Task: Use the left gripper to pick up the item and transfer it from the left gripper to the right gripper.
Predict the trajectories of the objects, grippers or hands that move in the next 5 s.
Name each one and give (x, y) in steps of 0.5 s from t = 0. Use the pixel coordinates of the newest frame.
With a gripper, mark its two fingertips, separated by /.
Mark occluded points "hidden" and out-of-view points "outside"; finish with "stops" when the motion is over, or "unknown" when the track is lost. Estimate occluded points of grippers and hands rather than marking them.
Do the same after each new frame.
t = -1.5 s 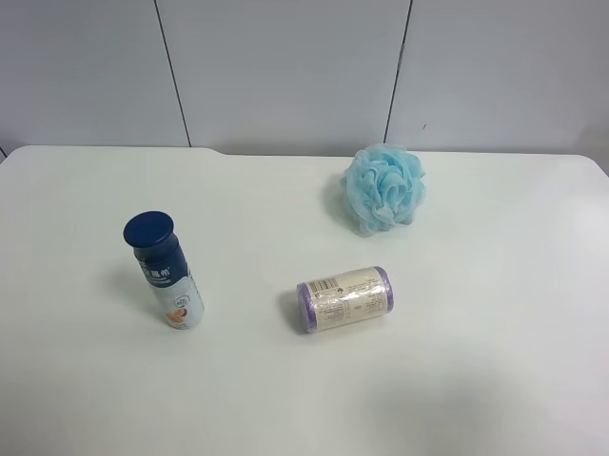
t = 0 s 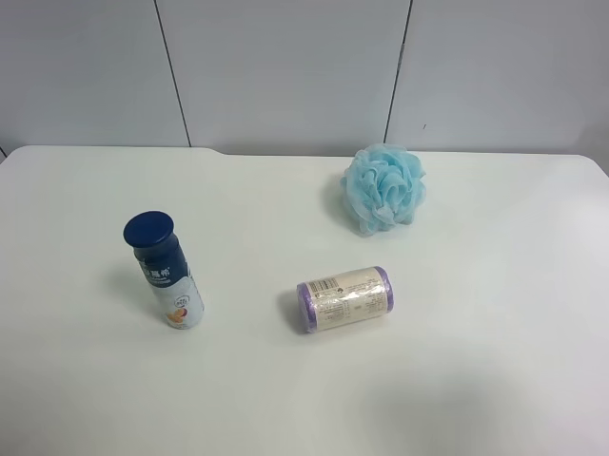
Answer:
left gripper: outside outside (0, 138)/(51, 162) (19, 158)/(88, 183) (50, 192)/(149, 218) (75, 208)/(173, 234) (99, 219)/(190, 248) (117, 232)/(202, 262) (121, 244)/(201, 274) (129, 250)/(195, 276) (140, 253)/(183, 270)

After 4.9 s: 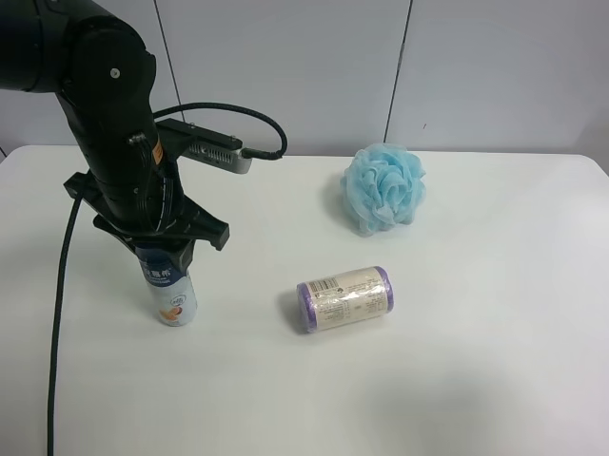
blue and white yogurt bottle: (163, 269) (165, 263) (167, 257) (170, 250) (199, 250) (241, 246) (253, 223) (248, 201) (246, 198) (248, 198) (252, 198)
left gripper: (140, 256)/(183, 273) (139, 246)/(185, 263) (139, 237)/(187, 253) (139, 227)/(189, 243) (162, 223)/(219, 236) (196, 217)/(256, 227) (201, 195)/(260, 195) (194, 177)/(252, 169) (191, 174)/(249, 165) (192, 174)/(250, 165) (195, 174)/(254, 162)

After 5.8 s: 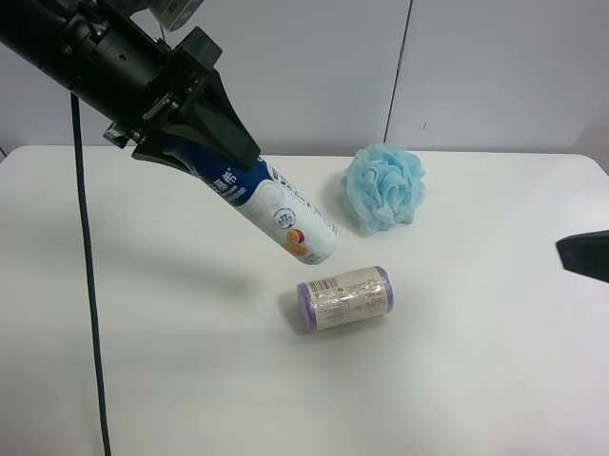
blue and white yogurt bottle: (252, 198) (252, 199) (251, 201) (259, 198) (266, 195) stops
left gripper: (195, 174)/(254, 162) (195, 175)/(254, 164) (193, 177)/(253, 166) (204, 174)/(262, 159) (212, 172)/(270, 152) (211, 173)/(270, 153) (211, 173)/(270, 153) (211, 173)/(270, 153) (212, 173)/(271, 152) (214, 174)/(272, 151) (203, 173)/(260, 141)
right gripper: (559, 254)/(607, 176) (441, 276)/(498, 194) (389, 266)/(441, 180) (345, 258)/(391, 172) (302, 247)/(344, 162) (275, 246)/(317, 162) (268, 257)/(304, 179) (274, 247)/(301, 187) (277, 241)/(299, 192) stops

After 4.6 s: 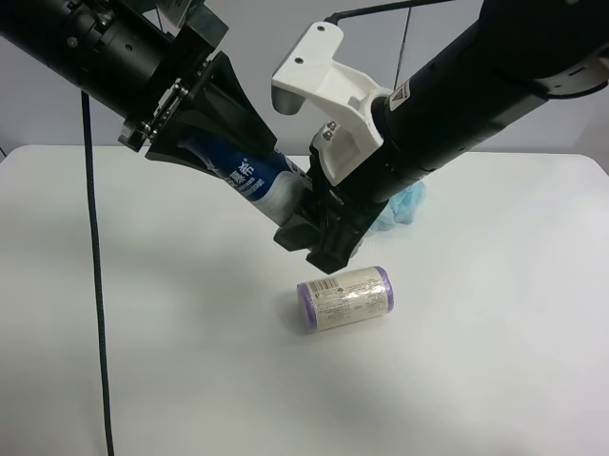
left gripper: (214, 174)/(272, 151) (201, 172)/(258, 139) (189, 171)/(245, 127) (165, 156)/(216, 104) (118, 121)/(167, 72) (48, 91)/(93, 48) (0, 78)/(31, 34) outside outside outside outside
right gripper: (278, 241)/(299, 192) (279, 245)/(301, 194) (280, 248)/(302, 196) (281, 250)/(304, 197) (281, 250)/(304, 197) (281, 250)/(304, 197) (281, 250)/(304, 197) (281, 250)/(304, 197) (280, 250)/(304, 197) (280, 250)/(304, 197) (286, 251)/(309, 198)

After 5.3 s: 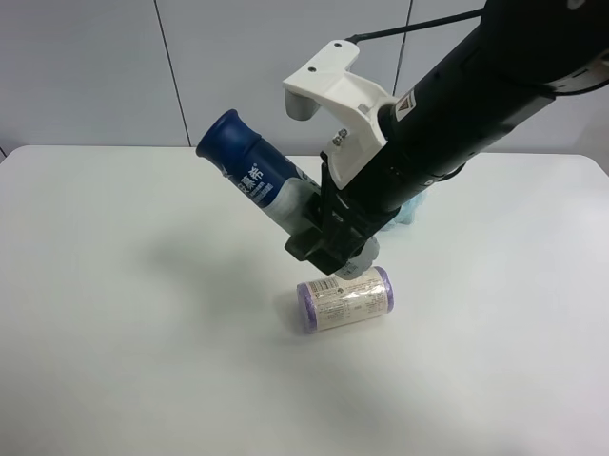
blue and white yogurt bottle: (285, 193) (339, 161) (406, 141) (473, 151) (524, 163) (533, 184) (507, 221) (495, 235) (488, 249) (483, 256) (477, 260)
right gripper: (289, 252)/(313, 199) (338, 215)/(361, 167) (396, 190)/(420, 147) (455, 193)/(482, 154) (499, 200)/(535, 170) (508, 217)/(548, 192) (486, 250)/(524, 230) (476, 261)/(513, 243) (470, 272)/(511, 257) (463, 272)/(517, 262) (458, 272)/(522, 266)

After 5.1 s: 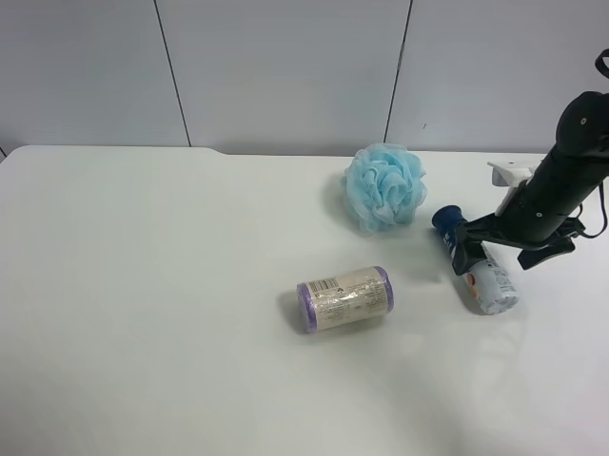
right gripper: (458, 272)/(522, 266) (458, 274)/(523, 268) (469, 250)/(538, 245) (514, 195)/(593, 192) (570, 170)/(607, 168) outside outside outside outside outside outside

